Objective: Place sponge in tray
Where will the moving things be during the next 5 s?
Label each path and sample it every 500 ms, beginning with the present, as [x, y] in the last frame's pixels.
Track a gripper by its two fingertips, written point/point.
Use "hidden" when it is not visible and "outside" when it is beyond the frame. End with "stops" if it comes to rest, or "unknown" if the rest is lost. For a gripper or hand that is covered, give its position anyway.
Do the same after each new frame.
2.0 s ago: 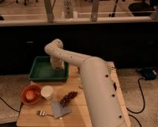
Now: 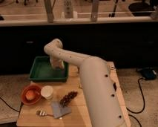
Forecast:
blue sponge: [58, 67] [59, 67] [59, 67] [59, 67] [58, 68] [57, 70] [59, 71] stops
robot's right gripper: [58, 70]/[57, 70] [58, 70]/[57, 70] [58, 70]/[57, 70] [59, 70]/[56, 70] [63, 70]/[51, 71] [63, 71]/[49, 73] [63, 72]/[48, 73] [63, 71]/[48, 73] stops

